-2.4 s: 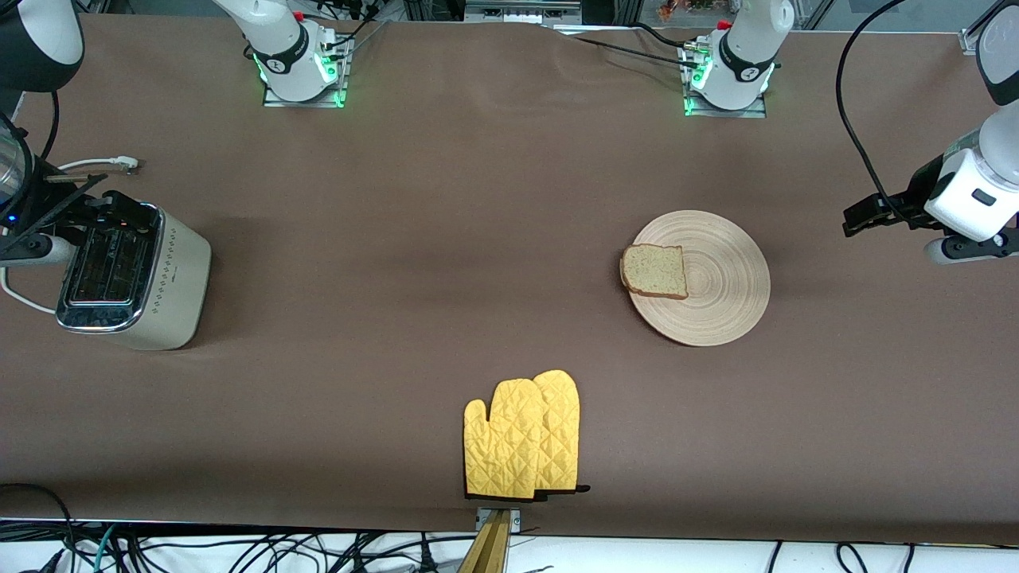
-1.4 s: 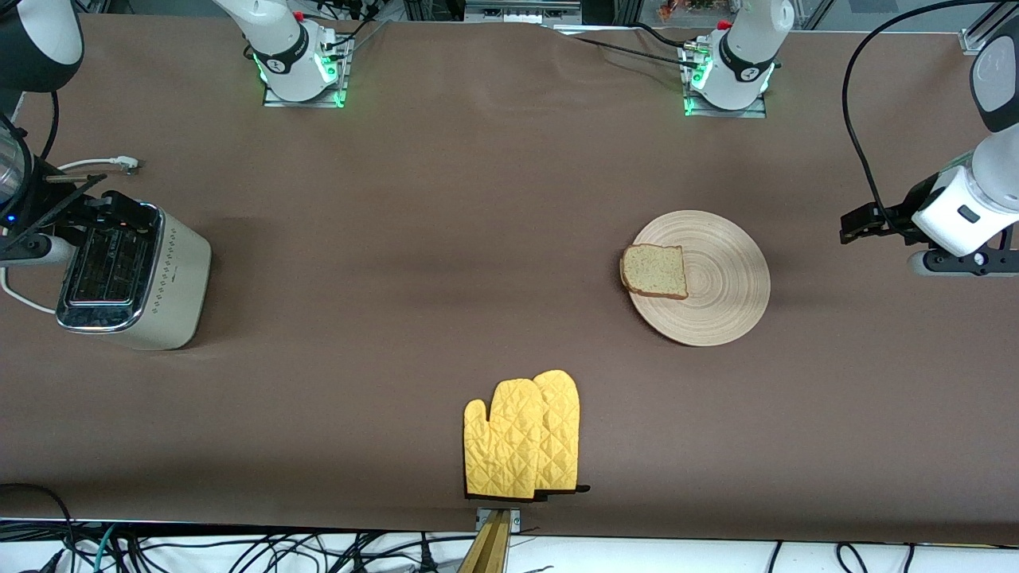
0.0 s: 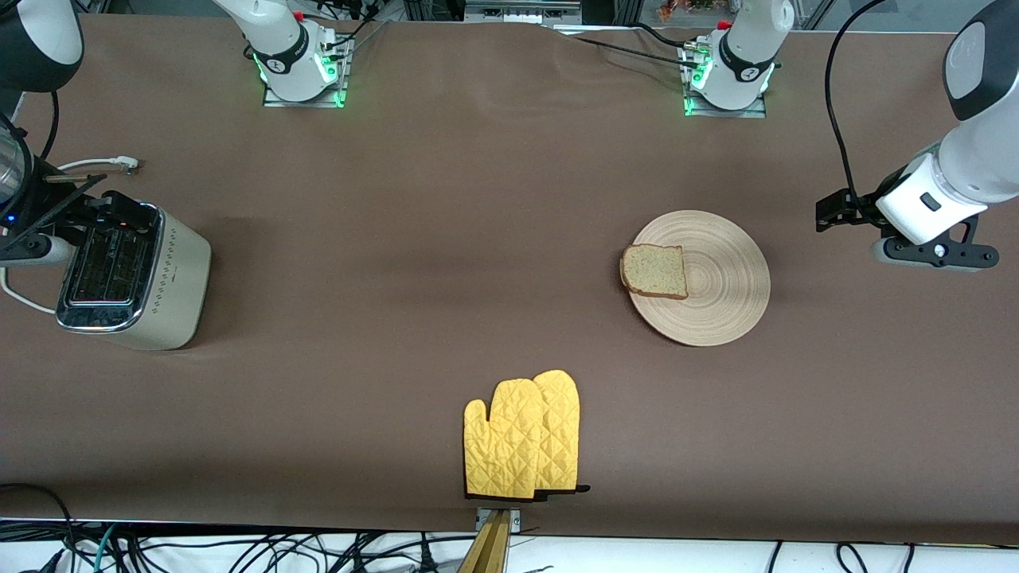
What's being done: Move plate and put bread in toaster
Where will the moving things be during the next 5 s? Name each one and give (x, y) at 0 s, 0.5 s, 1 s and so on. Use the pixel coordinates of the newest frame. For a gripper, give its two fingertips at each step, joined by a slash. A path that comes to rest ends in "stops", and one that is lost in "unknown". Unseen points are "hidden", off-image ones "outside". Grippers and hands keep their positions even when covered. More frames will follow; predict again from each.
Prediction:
round wooden plate: (697, 277) (697, 277) (697, 277) (697, 277) (697, 277) (697, 277) (697, 277) (697, 277) (698, 277) (690, 279) (602, 280)
slice of bread: (654, 271) (654, 271) (654, 271) (654, 271) (654, 271) (654, 271) (654, 271) (654, 271) (655, 271) (647, 274) (559, 278)
robot's left gripper: (821, 225)/(880, 231) (833, 227)/(892, 231) (847, 240)/(904, 240) (832, 242)/(886, 243) (814, 246)/(854, 251) (848, 258)/(866, 268) (800, 263)/(803, 275) (770, 269)/(769, 278) (738, 272)/(739, 276) (739, 277)/(739, 278) (669, 282)/(669, 283)

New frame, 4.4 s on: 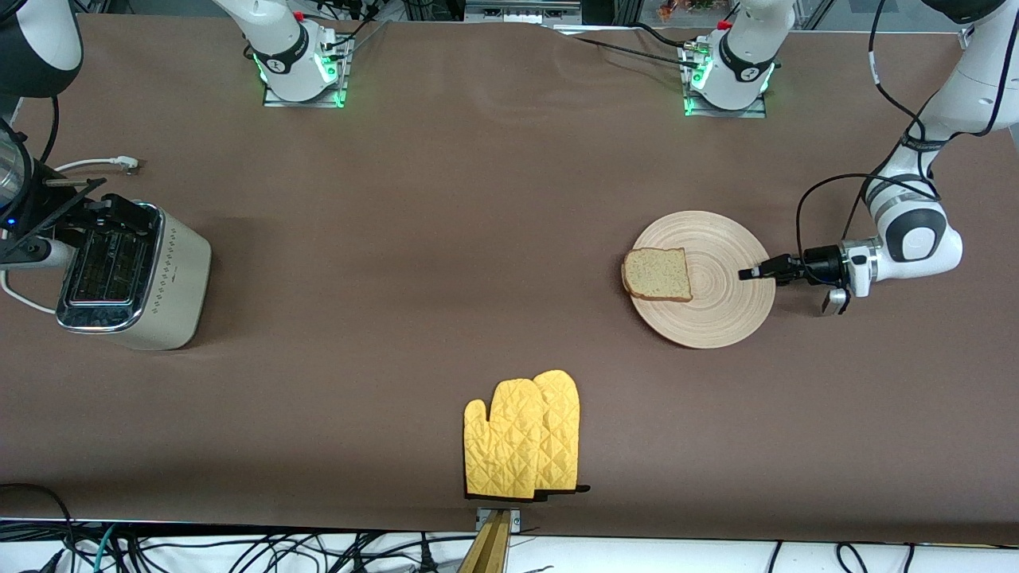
round wooden plate: (701, 279) (612, 280) (526, 281) (506, 273) (490, 267) stops
slice of bread: (658, 274) (569, 278) (483, 281) (466, 273) (452, 266) stops
robot's left gripper: (740, 276)/(740, 277) (680, 281)/(681, 282) (568, 277)/(570, 278) (532, 261)/(534, 263) (536, 259)/(548, 270) (580, 260)/(599, 275) (648, 256)/(672, 271) (741, 267)/(784, 276) (812, 250)/(870, 252) (837, 239)/(894, 235) (834, 230)/(891, 225)
robot's right gripper: (85, 242)/(149, 239) (85, 242)/(148, 239) (84, 243)/(147, 240) (79, 243)/(142, 241) (88, 252)/(149, 250) (154, 267)/(205, 263) (242, 287)/(282, 283) (334, 302)/(374, 298) (386, 297)/(425, 293) (402, 284)/(441, 283) (399, 273)/(438, 273)

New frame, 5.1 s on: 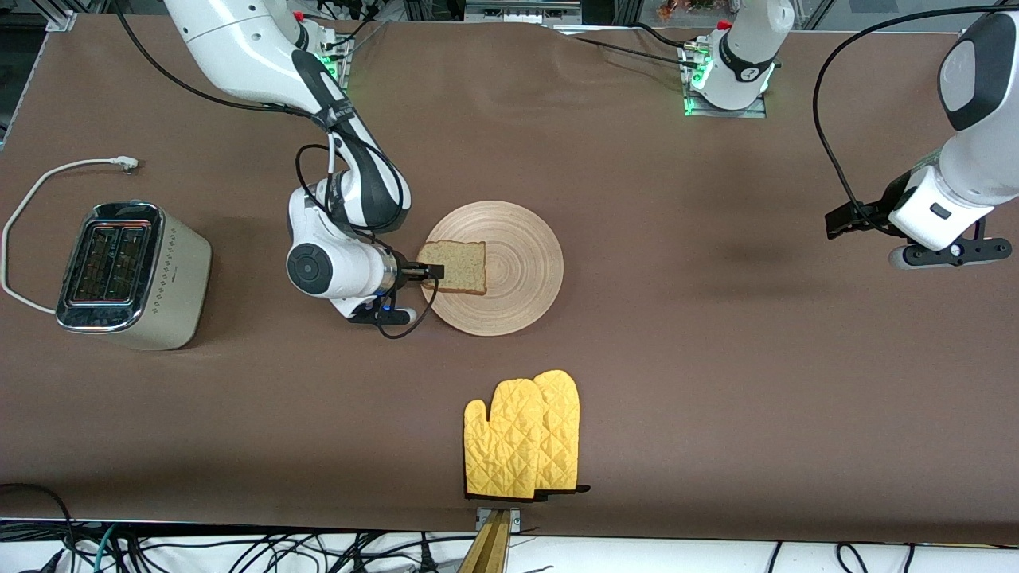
slice of bread: (452, 266) (456, 267) (459, 267) (461, 267) (463, 267) (410, 269) (352, 270) (271, 267) (134, 247) (84, 244) (83, 254)
robot's left gripper: (831, 232)/(888, 228) (848, 235)/(908, 231) (851, 230)/(912, 224) (842, 229)/(903, 224) stops
robot's right gripper: (399, 271)/(438, 272) (410, 262)/(445, 263) (419, 262)/(440, 262) (427, 262)/(432, 262) (428, 263)/(434, 263) (434, 265)/(435, 265) (385, 276)/(386, 276) (241, 253)/(243, 253) (84, 227)/(86, 227) (27, 226)/(29, 227) (33, 241)/(35, 241)

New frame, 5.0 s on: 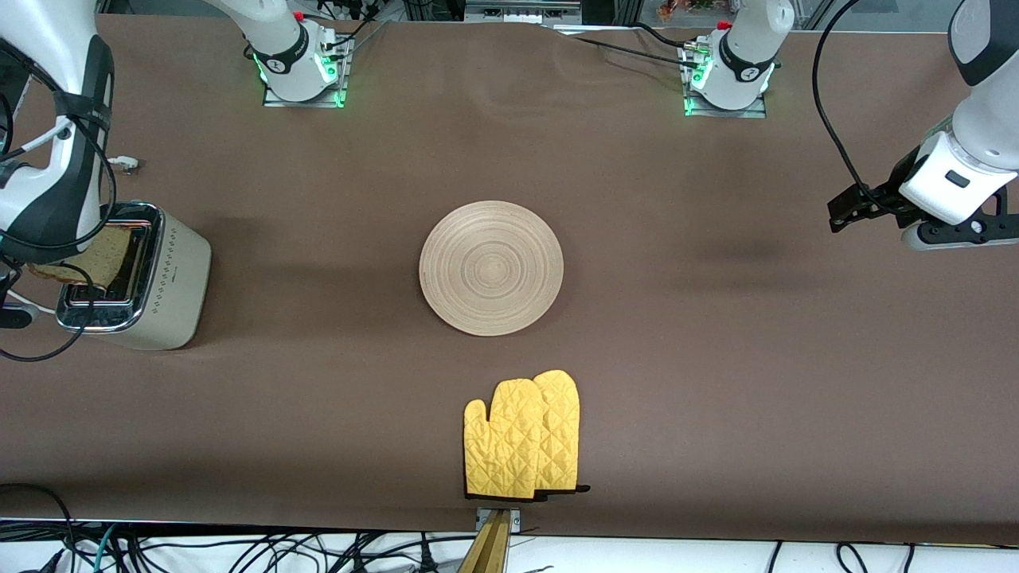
slice of bread: (83, 255) (89, 257) (94, 259) (99, 259) (106, 261) (115, 263) (114, 260) (104, 251) (89, 249) (85, 252) (87, 258)
robot's right gripper: (34, 242)/(36, 242) (44, 245)/(46, 245) (56, 245)/(58, 245) (63, 247)/(65, 247) (72, 248)/(74, 249) (83, 251)/(85, 251) (85, 248)/(87, 248) (69, 233)/(71, 233) (36, 231)/(38, 231) (38, 234)/(40, 234) (41, 241)/(43, 242)

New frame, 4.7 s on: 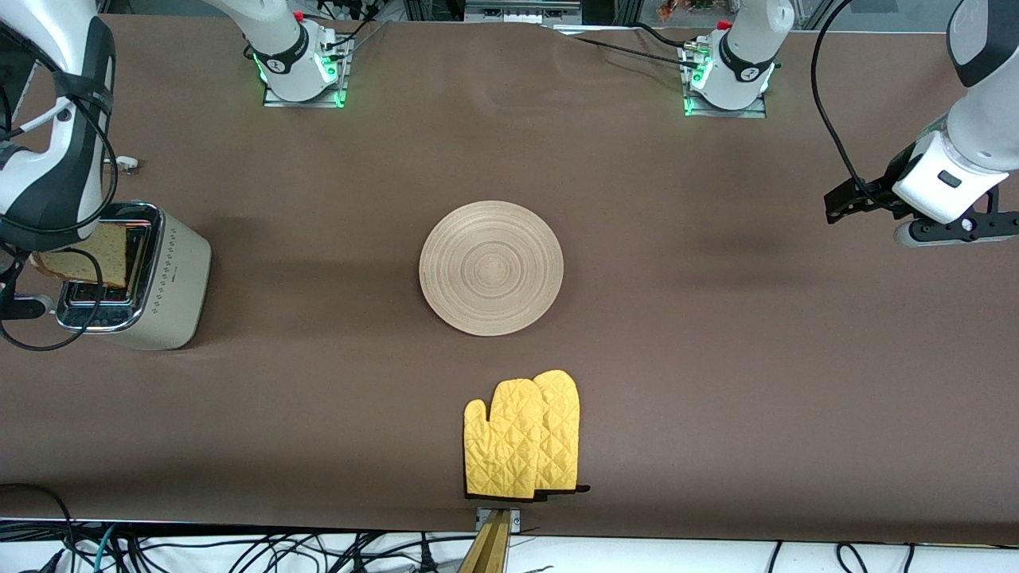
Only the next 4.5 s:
slice of bread: (83, 253) (91, 262) (98, 264) (106, 262) (113, 262) stops
robot's right gripper: (40, 238)/(42, 238) (46, 247)/(48, 247) (66, 265)/(68, 265) (83, 270)/(97, 271) (59, 277)/(117, 280) (96, 286)/(156, 285) (100, 290)/(161, 281) (76, 253)/(138, 243) stops

